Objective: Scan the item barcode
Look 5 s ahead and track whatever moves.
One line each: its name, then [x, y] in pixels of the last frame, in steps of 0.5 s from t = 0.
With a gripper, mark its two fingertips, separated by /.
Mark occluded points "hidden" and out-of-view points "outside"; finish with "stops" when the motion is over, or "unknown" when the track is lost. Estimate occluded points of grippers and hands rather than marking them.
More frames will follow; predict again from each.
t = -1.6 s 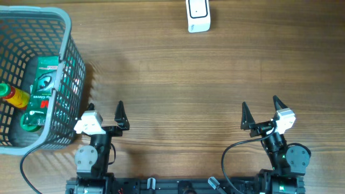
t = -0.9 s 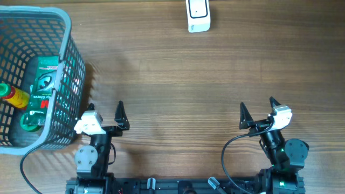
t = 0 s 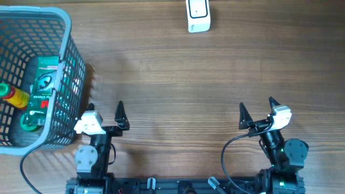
robot's left gripper: [93, 104]/[120, 102] [93, 104]/[120, 102] [93, 104]/[120, 102] [105, 97]/[132, 104] [93, 78]/[125, 88] [102, 53]/[129, 53] [25, 41]/[48, 20] [26, 96]/[26, 64] [37, 123]/[40, 93] [43, 135]/[47, 107] [54, 131]/[55, 104]

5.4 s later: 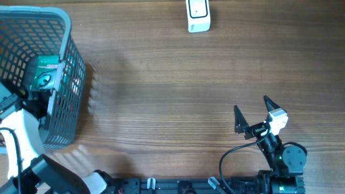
green 3M glove packet: [44, 88] [43, 82] [60, 77] [78, 72] [101, 70] [146, 83] [175, 93] [181, 98] [186, 103] [184, 104] [178, 102]
robot's left gripper: [55, 111]/[54, 94] [60, 90]/[60, 89] [27, 70]/[27, 70] [42, 72]/[42, 71] [104, 93]/[104, 93] [142, 101]/[142, 101] [169, 105]/[169, 105] [182, 114]/[189, 107] [184, 125]/[198, 108] [172, 139]/[190, 120] [166, 116]/[192, 114]

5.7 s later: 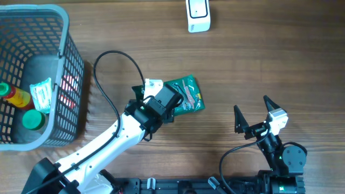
green 3M glove packet: [169, 99] [175, 100] [180, 101] [189, 99] [198, 98] [193, 98] [185, 99] [182, 99] [182, 100] [181, 101] [184, 102]
robot's left gripper: [138, 107]/[165, 108] [147, 117]/[171, 125] [143, 112]/[166, 120] [136, 111]/[158, 118] [167, 107]/[192, 115] [161, 113]/[186, 111] [157, 112]/[182, 106] [157, 112]/[182, 106] [158, 112]/[182, 105] [152, 122]/[178, 116] [144, 91]/[173, 84]
robot's right gripper: [236, 106]/[263, 97] [236, 106]/[263, 97] [236, 106]/[263, 97] [236, 106]/[263, 97] [236, 106]/[263, 97] [240, 103]/[256, 101] [246, 102]/[246, 103] [230, 96]/[231, 96] [200, 90]/[200, 90] [207, 101]/[207, 101] [207, 100]/[207, 101]

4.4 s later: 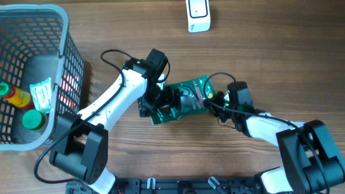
green 3M glove packet: [182, 100] [182, 102] [187, 102] stops
robot's left gripper: [156, 115]/[181, 109] [143, 105]/[170, 99] [143, 78]/[172, 71] [135, 65]/[166, 59] [77, 47]/[108, 27] [12, 104]/[17, 67] [21, 117]/[23, 81] [22, 116]/[24, 81] [25, 115]/[26, 82] [18, 122]/[31, 96] [25, 133]/[36, 107]
robot's right gripper: [205, 103]/[206, 103] [207, 101]/[207, 101] [219, 91]/[222, 95] [219, 94]/[236, 106] [218, 107]/[236, 121] [216, 116]/[235, 130] [224, 111]/[243, 116] [233, 112]/[255, 115] stops

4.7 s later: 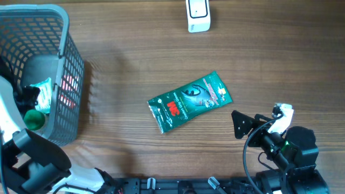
small jar with green lid: [34, 120] [34, 120] hidden [11, 73] [64, 63] [147, 67] [153, 74] [160, 80] stops
robot's left gripper: [20, 131]/[33, 105] [34, 134]/[43, 109] [37, 131]/[43, 114] [12, 106]/[16, 83] [62, 73]/[74, 58] [134, 70]/[153, 63] [143, 76]/[160, 71] [151, 79]/[170, 78] [147, 81]/[170, 80] [88, 39]/[124, 27] outside

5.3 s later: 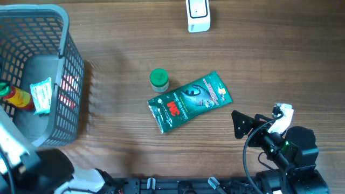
red sauce bottle with yellow label: [16, 96] [16, 96] [15, 96] [14, 95] [15, 83] [41, 43] [130, 43] [180, 53] [183, 61] hidden [177, 64]
robot's left gripper: outside [6, 103]/[12, 75] [5, 102]/[10, 80] [5, 97]/[7, 87] outside [18, 48]/[23, 33] [120, 35]/[131, 27] [175, 45]/[187, 40] [175, 57]/[186, 53] [172, 63]/[193, 57] [113, 44]/[147, 26]

